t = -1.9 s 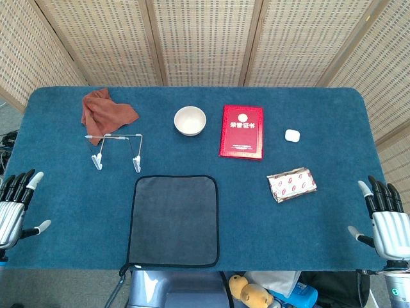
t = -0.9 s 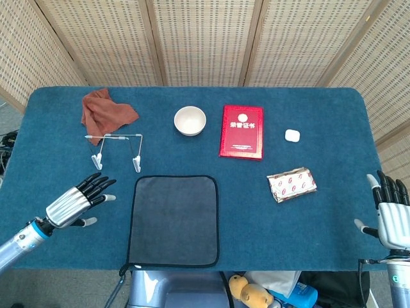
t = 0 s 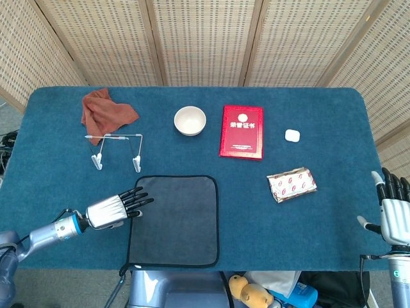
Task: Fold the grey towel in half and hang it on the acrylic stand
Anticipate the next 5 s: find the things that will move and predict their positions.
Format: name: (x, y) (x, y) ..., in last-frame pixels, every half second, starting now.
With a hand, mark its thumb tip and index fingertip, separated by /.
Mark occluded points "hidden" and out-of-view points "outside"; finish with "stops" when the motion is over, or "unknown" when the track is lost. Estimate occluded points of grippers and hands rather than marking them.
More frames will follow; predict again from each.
grey and blue towel: (174, 221) (174, 221) (174, 221) (174, 221) (175, 221) (175, 221) (180, 221) (186, 221) (191, 221) stops
left robot hand: (124, 222)/(141, 215) (128, 221)/(143, 214) (132, 220)/(145, 213) (136, 218)/(145, 212) (139, 216)/(145, 214) (142, 214)/(147, 213) (160, 213)/(166, 212) (181, 214)/(186, 213) (195, 215)/(201, 213) (202, 217)/(216, 213) (198, 217)/(222, 208)
right robot hand: (358, 217)/(373, 172) (360, 217)/(375, 171) (362, 217)/(378, 171) (363, 217)/(379, 171) (363, 217)/(379, 172) (363, 218)/(380, 172) (364, 218)/(382, 172) (366, 217)/(384, 171) (368, 217)/(388, 171) (370, 217)/(391, 171) (370, 217)/(391, 171)

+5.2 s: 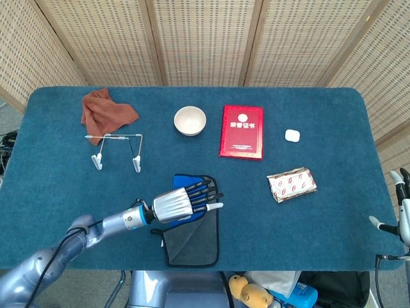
left robot hand: (193, 217)/(222, 205) (158, 233)/(176, 226) (149, 242)/(167, 235) (156, 239)/(173, 232) (164, 237)/(176, 232) (169, 237)/(175, 234) (170, 235)/(176, 234) (183, 241)/(190, 240) (200, 252)/(217, 253) (202, 232)/(227, 225) (184, 195)/(207, 172)

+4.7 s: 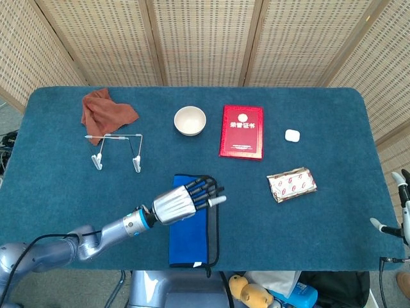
left robot hand: (199, 212)/(225, 198) (174, 183)/(194, 152) (175, 183)/(188, 156) (177, 182)/(187, 160) (178, 182)/(186, 165) (179, 184)/(185, 169) (179, 185)/(184, 172) (178, 186)/(180, 178) (178, 186)/(179, 181) (180, 184)/(181, 179) (180, 175)/(182, 169)

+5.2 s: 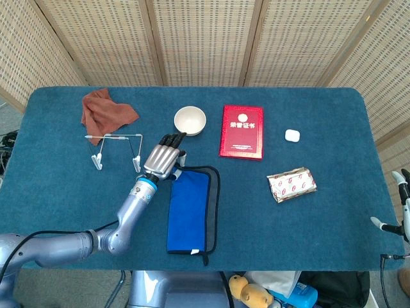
grey and blue towel: (193, 210) (186, 179) (167, 146) (134, 117) (119, 116) (99, 121) (95, 128) (91, 143) (95, 150) (97, 151) (102, 149)
left robot hand: (180, 171)/(182, 165) (169, 148)/(172, 141) (145, 124)/(147, 116) (113, 99)/(115, 89) (95, 92)/(97, 81) (70, 103)/(73, 92) (64, 117)/(67, 107) (54, 142)/(58, 132) (61, 160)/(66, 151) (63, 172)/(68, 154) (65, 179)/(75, 139)
right robot hand: (372, 218)/(393, 172) (372, 218)/(395, 172) (372, 219)/(393, 172) (368, 219)/(388, 173) (365, 220)/(384, 174) (363, 221)/(381, 175) stops

